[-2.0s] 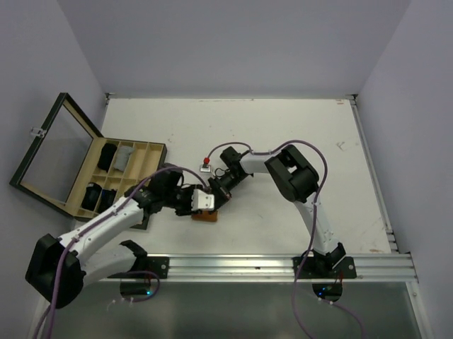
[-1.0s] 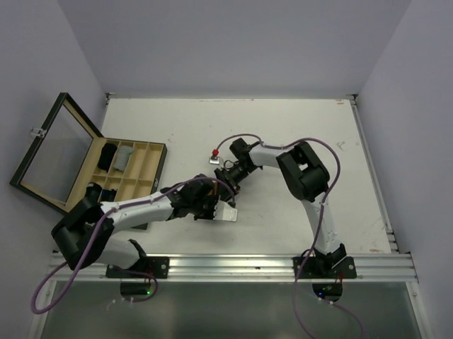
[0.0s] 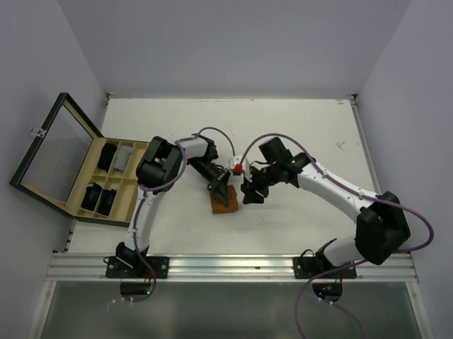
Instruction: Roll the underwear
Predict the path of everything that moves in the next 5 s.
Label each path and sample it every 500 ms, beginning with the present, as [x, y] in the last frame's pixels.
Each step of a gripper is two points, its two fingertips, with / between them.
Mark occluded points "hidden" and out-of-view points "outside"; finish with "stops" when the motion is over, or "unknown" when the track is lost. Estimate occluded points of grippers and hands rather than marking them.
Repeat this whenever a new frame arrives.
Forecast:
orange-brown underwear: [224, 200] [219, 207] [215, 209] [207, 209] [203, 210] [206, 212] [210, 210] [215, 206] [217, 203] stops
robot's left gripper: [228, 206]/[228, 206] [223, 212]/[223, 212] [221, 213]/[221, 213] [203, 162]/[206, 166] [179, 169]/[182, 178] [200, 205]/[198, 218] [205, 214]/[203, 221] [213, 213]/[212, 214] [217, 206]/[217, 206] stops
robot's right gripper: [244, 202]/[244, 190] [228, 219]/[225, 204] [226, 215]/[226, 214] [215, 215]/[215, 213] [211, 215]/[211, 214] [213, 217]/[213, 217] [214, 217]/[214, 217] [218, 207]/[223, 207] [245, 189]/[251, 182] [228, 208]/[228, 190] [224, 210]/[222, 195]

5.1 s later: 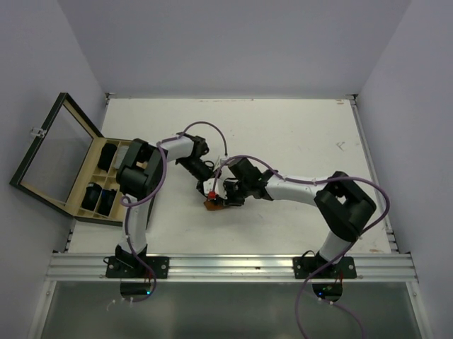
orange-brown underwear: [217, 203] [205, 200] [203, 200] [202, 200] hidden hidden [204, 197] [180, 160] hidden hidden hidden
robot's left gripper: [217, 204]/[217, 204] [198, 182]/[200, 188] [179, 178]/[182, 193] [200, 196]/[198, 214] [201, 196]/[200, 211] [203, 203]/[202, 211] [203, 204]/[202, 210] [171, 160]/[175, 164] [128, 148]/[134, 150] [128, 161]/[134, 163] [130, 163]/[136, 165]
robot's right gripper: [223, 204]/[222, 200] [211, 202]/[211, 197] [207, 201]/[207, 197] [207, 203]/[207, 200] [208, 206]/[207, 204] [210, 208]/[210, 208] [219, 190]/[222, 188] [245, 158]/[253, 150] [246, 167]/[255, 160] stops

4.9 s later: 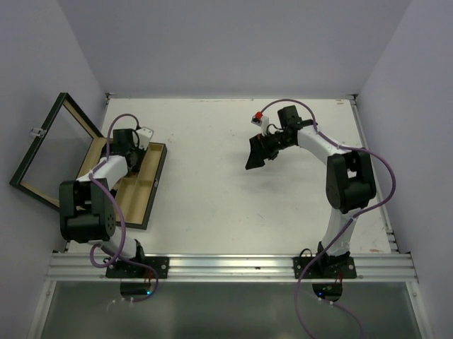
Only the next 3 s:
robot's left gripper: [130, 163]/[136, 165] [137, 162]/[142, 164] [138, 165]/[143, 167] [135, 163]/[144, 166] [133, 160]/[146, 165] [123, 127]/[145, 136] [175, 118]/[193, 133]
robot's right gripper: [246, 168]/[256, 160] [246, 169]/[256, 162] [246, 169]/[256, 163] [246, 170]/[256, 163] [246, 170]/[256, 163] [247, 169]/[258, 162] [263, 154]/[279, 141]

